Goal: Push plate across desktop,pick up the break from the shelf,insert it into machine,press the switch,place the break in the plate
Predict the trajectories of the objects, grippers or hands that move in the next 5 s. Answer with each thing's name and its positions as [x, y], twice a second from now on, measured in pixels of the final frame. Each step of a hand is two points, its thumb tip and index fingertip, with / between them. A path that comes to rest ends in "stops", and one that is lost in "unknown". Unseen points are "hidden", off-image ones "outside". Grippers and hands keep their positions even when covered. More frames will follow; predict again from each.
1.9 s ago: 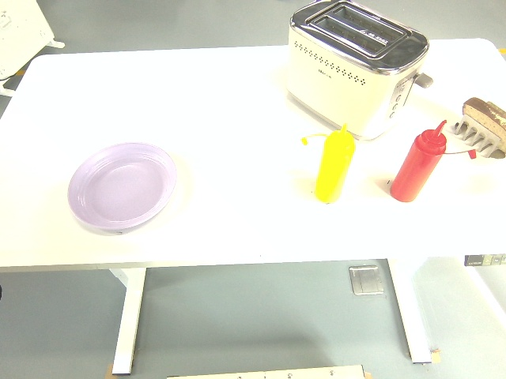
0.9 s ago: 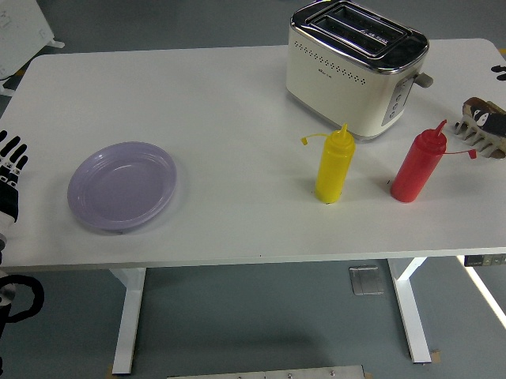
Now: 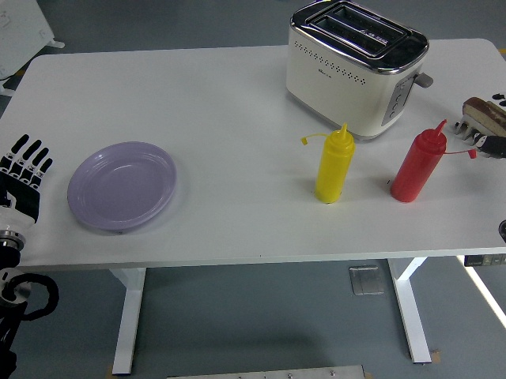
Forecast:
purple plate: [122, 186] [122, 186] [138, 188] [154, 191] [179, 197] [195, 202] [204, 205] [217, 207] [225, 208] stops
slice of bread: [486, 124] [486, 124] [486, 124] [486, 124] [487, 122] [486, 113] [483, 92] [481, 57] [458, 22] [427, 2] [391, 0]
left hand: [0, 145]/[27, 136] [24, 141]/[63, 142] [48, 141]/[85, 142] [66, 140]/[103, 142] [97, 140]/[132, 144] [115, 140]/[150, 145] [126, 141]/[161, 146] [141, 138]/[175, 145] [146, 134]/[180, 141] [72, 107]/[112, 111] [0, 109]/[41, 91]
right hand: [473, 135]/[493, 97] [474, 130]/[494, 98] [474, 126]/[490, 99] [480, 121]/[488, 104] [485, 115]/[493, 101] [493, 102]/[503, 88] [494, 77]/[504, 67] [497, 40]/[503, 32] [480, 5]/[490, 0] [447, 0]/[457, 0] outside

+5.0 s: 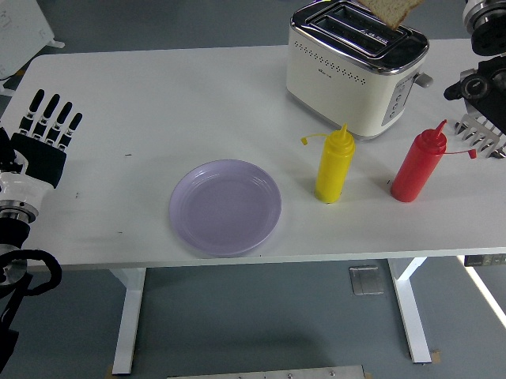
slice of bread: [391, 0] [380, 9] [369, 15] [358, 16] [361, 22] [352, 24] [352, 31] stops
left hand: [0, 109]/[41, 91] [0, 106]/[33, 87] [0, 103]/[28, 84] [0, 100]/[28, 81] [0, 98]/[29, 79] [0, 97]/[34, 78] [0, 95]/[39, 78] [0, 95]/[38, 78] [0, 98]/[34, 80] [0, 100]/[25, 83] [0, 99]/[25, 81]
right hand: outside outside [377, 1]/[386, 0] [358, 5]/[367, 0] [360, 12]/[369, 0] [346, 16]/[355, 2] [344, 27]/[354, 8] [339, 23]/[351, 5] [340, 0]/[349, 0] outside [469, 61]/[453, 48]

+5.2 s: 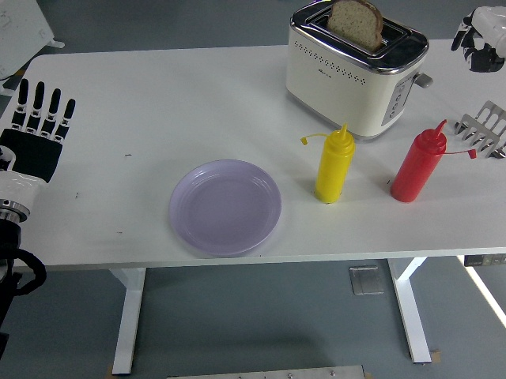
slice of bread: [354, 32] [354, 32] [353, 39] [351, 49] [351, 51] [352, 45] [354, 33] stops
gray toaster lever: [424, 81] [424, 81] [419, 89] [414, 98] [413, 102] [416, 95] [422, 83] stops
left hand: [0, 99]/[24, 81] [0, 99]/[29, 82] [0, 100]/[30, 83] [0, 100]/[29, 82] [0, 99]/[28, 82] [0, 100]/[29, 83] [0, 101]/[32, 84] [0, 101]/[36, 86] [0, 101]/[41, 88] [8, 99]/[54, 88] [13, 96]/[59, 86]
right hand: [469, 61]/[453, 48] [440, 77]/[427, 67] [432, 95]/[416, 88] [427, 105]/[411, 96] [422, 109]/[408, 99] [439, 80]/[425, 68] [467, 32]/[453, 17] [412, 20]/[411, 0] outside outside [341, 9]/[348, 0]

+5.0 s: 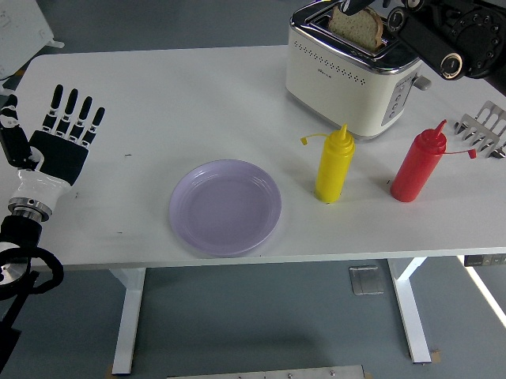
slice of bread: [354, 33] [354, 33] [354, 33] [353, 32] [355, 28] [357, 19] [352, 6] [337, 1] [276, 42] [222, 108] [214, 165]
left hand: [13, 96]/[59, 86] [17, 93]/[63, 84] [19, 92]/[66, 83] [22, 91]/[68, 82] [20, 92]/[66, 83] [17, 96]/[63, 85] [12, 100]/[59, 89] [9, 102]/[55, 90] [8, 105]/[53, 93] stops
right hand: [341, 9]/[348, 0] [345, 22]/[355, 0] [347, 28]/[360, 5] [349, 28]/[359, 8] [351, 23]/[360, 5] [355, 12]/[364, 0] [354, 0]/[364, 0] outside outside [226, 78]/[229, 55] [214, 138]/[217, 116]

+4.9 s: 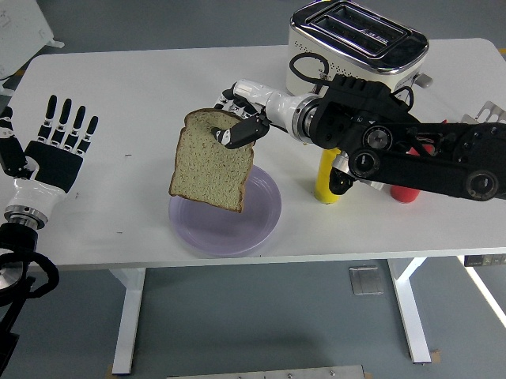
slice of bread: [213, 159] [218, 189] [224, 191] [225, 199] [225, 198] [226, 194] [221, 195] [222, 195] [227, 198] [225, 202] [225, 202]
left hand: [9, 107]/[54, 96] [9, 108]/[54, 97] [11, 110]/[56, 100] [12, 112]/[57, 101] [12, 110]/[57, 100] [12, 109]/[57, 99] [15, 110]/[58, 99] [13, 114]/[56, 103] [15, 117]/[58, 107] [13, 119]/[58, 109] [9, 114]/[55, 102]
right hand: [213, 132]/[217, 110] [216, 163]/[220, 142] [222, 165]/[225, 146] [224, 173]/[226, 154] [223, 173]/[225, 154] [220, 170]/[222, 149] [213, 171]/[218, 149] [210, 169]/[215, 146] [211, 159]/[213, 141] [206, 140]/[209, 118] [244, 40]/[250, 18]

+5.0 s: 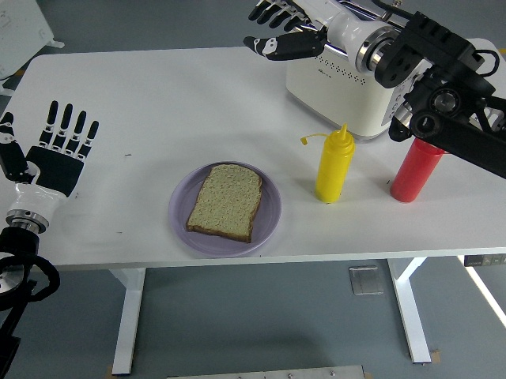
left hand: [9, 114]/[55, 102] [3, 106]/[51, 92] [4, 101]/[53, 86] [10, 101]/[58, 86] [11, 105]/[58, 89] [13, 105]/[61, 89] [17, 105]/[64, 90] [17, 104]/[64, 89] [14, 101]/[61, 86] stops
right hand: [244, 40]/[250, 18] [400, 11]/[365, 5] [489, 0]/[440, 0] [499, 0]/[452, 3] [485, 3]/[439, 13] [478, 12]/[433, 23] [477, 18]/[433, 30] [476, 20]/[433, 31] [477, 17]/[433, 28] stops

